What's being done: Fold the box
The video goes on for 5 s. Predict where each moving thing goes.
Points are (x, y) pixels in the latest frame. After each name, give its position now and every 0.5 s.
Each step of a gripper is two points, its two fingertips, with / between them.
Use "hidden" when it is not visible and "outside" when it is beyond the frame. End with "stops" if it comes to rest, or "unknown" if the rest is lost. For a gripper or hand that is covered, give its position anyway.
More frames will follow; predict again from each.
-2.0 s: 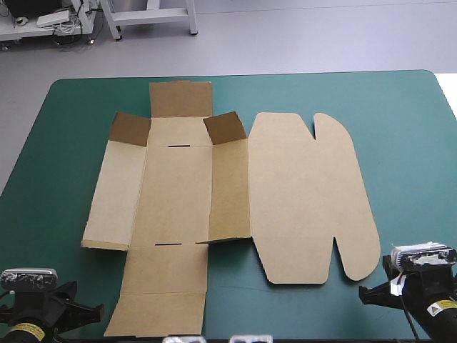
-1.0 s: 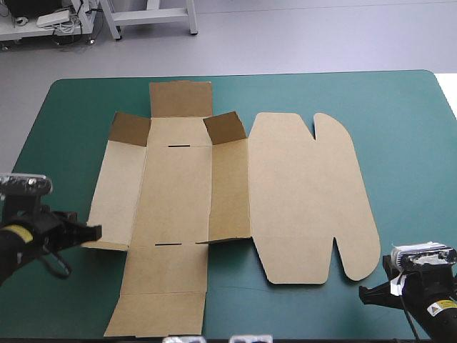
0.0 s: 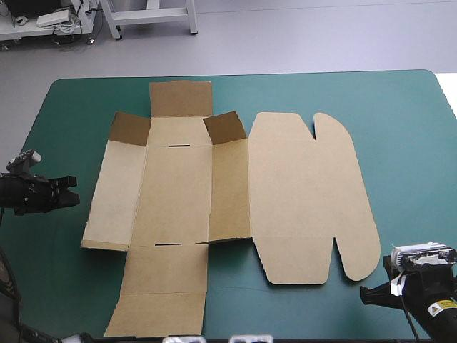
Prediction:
brown cardboard box: (226, 202) (226, 202) (226, 202) (224, 206) (219, 209) (223, 214) (241, 222) (251, 235) (261, 239) (262, 242) (263, 244)
left gripper: (76, 183)/(79, 199) (100, 195)/(107, 202) (117, 202)/(124, 204) (119, 200)/(124, 202) (134, 177)/(138, 178) (161, 157)/(165, 159) (189, 166)/(194, 168) (204, 181)/(207, 185) (229, 200)/(229, 206) (232, 184)/(232, 190) (231, 182)/(231, 188)
right gripper: (385, 258)/(406, 257) (385, 258)/(406, 257) (385, 258)/(406, 257) (385, 258)/(406, 257) (386, 258)/(407, 258) (386, 259)/(408, 258) (386, 259)/(408, 258) (386, 259)/(408, 258) (388, 253)/(410, 252) (394, 189)/(406, 175) (372, 145)/(374, 132)

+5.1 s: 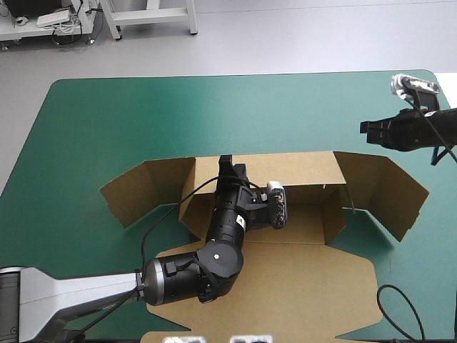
brown cardboard box: (263, 244) (251, 246) stops
right gripper: (368, 140)/(369, 129) (346, 197)/(348, 189) (342, 219)/(352, 199) (343, 230)/(350, 203) (344, 239)/(343, 211) (345, 223)/(342, 195) (336, 222)/(341, 202) (327, 221)/(339, 209) (323, 217)/(340, 207) (325, 200)/(345, 196) (327, 193)/(347, 192)

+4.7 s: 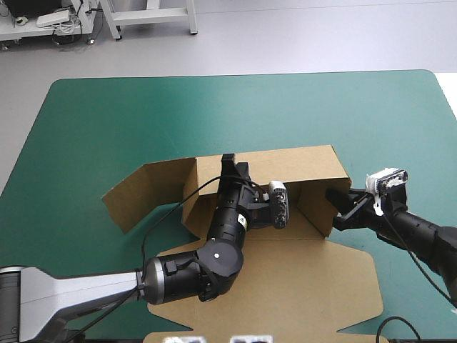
brown cardboard box: (251, 243) (251, 243) (251, 241) (250, 239) (250, 238) (248, 232) (244, 231) (242, 236) stops
left gripper: (234, 180)/(234, 186) (236, 177)/(236, 189) (244, 167)/(254, 177) (252, 157)/(273, 163) (245, 129)/(277, 128) (142, 92)/(169, 99) (83, 100)/(100, 107) (79, 141)/(90, 147) (80, 150)/(90, 156) (81, 155)/(91, 161) (82, 158)/(92, 164)
right gripper: (326, 193)/(346, 191) (328, 193)/(347, 192) (330, 192)/(349, 192) (333, 191)/(350, 192) (336, 190)/(351, 192) (338, 183)/(350, 184) (327, 165)/(338, 164) (306, 164)/(315, 164) (300, 154)/(310, 153) (296, 143)/(307, 142) (294, 156)/(306, 154)

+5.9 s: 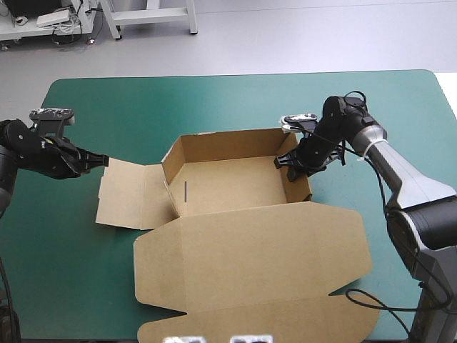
brown cardboard box: (243, 234) (240, 214) (237, 193) (234, 177) (233, 185) (231, 190) (223, 199) (215, 205) (215, 209) (216, 212) (234, 238)
left gripper: (84, 163)/(92, 169) (101, 147)/(107, 154) (118, 130)/(121, 139) (133, 117)/(135, 126) (143, 119)/(144, 126) (148, 122)/(148, 129) (144, 129)/(145, 135) (139, 141)/(142, 146) (138, 145)/(146, 147) (137, 149)/(150, 149) (161, 180)/(176, 180)
right gripper: (291, 179)/(303, 176) (300, 154)/(312, 152) (309, 129)/(320, 127) (314, 110)/(324, 109) (299, 114)/(310, 113) (286, 117)/(297, 115) (271, 126)/(282, 124) (260, 135)/(271, 133) (262, 140)/(272, 138) (263, 145)/(274, 143) (286, 179)/(297, 178)

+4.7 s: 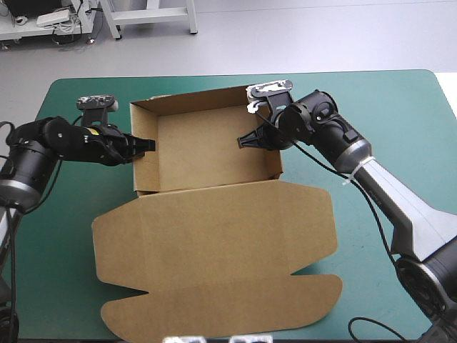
brown cardboard box: (216, 213) (230, 243) (224, 254) (231, 248) (236, 246) (236, 246) (236, 246) (236, 246) (236, 246) (250, 239) (272, 228)
left gripper: (136, 150)/(151, 149) (162, 185)/(175, 184) (163, 193)/(174, 194) (168, 191)/(190, 192) (170, 187)/(197, 188) (169, 175)/(193, 177) (166, 164)/(185, 166) (138, 181)/(159, 183) (110, 198)/(133, 201) (93, 221)/(118, 224) (83, 247)/(107, 249)
right gripper: (264, 146)/(274, 144) (285, 189)/(296, 187) (282, 208)/(293, 205) (276, 196)/(294, 194) (278, 191)/(299, 189) (278, 175)/(299, 173) (277, 156)/(297, 154) (283, 164)/(299, 162) (288, 172)/(301, 169) (304, 168)/(316, 166) (327, 158)/(337, 156)

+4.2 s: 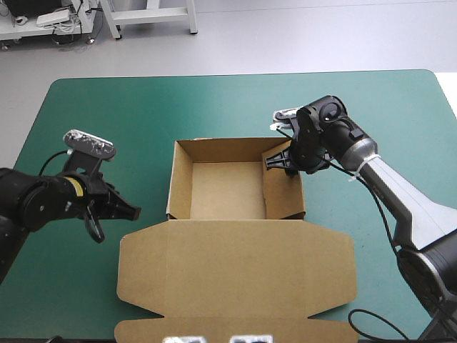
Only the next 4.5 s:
brown cardboard box: (236, 247) (258, 235) (279, 224) (308, 213) (371, 204) (366, 202) stops
left gripper: (100, 204)/(124, 207) (90, 230)/(114, 233) (80, 256)/(104, 258) (71, 278)/(95, 280) (69, 283)/(94, 284) (68, 285)/(93, 286) (68, 288)/(92, 290) (69, 292)/(93, 295) (69, 288)/(92, 292) (69, 285)/(90, 290)
right gripper: (290, 174)/(302, 172) (312, 165)/(323, 163) (335, 155)/(345, 153) (369, 150)/(377, 148) (450, 163)/(456, 162) (435, 162)/(451, 162) (435, 141)/(455, 145) (438, 125)/(456, 127) (420, 169)/(440, 168) (396, 244)/(418, 242)

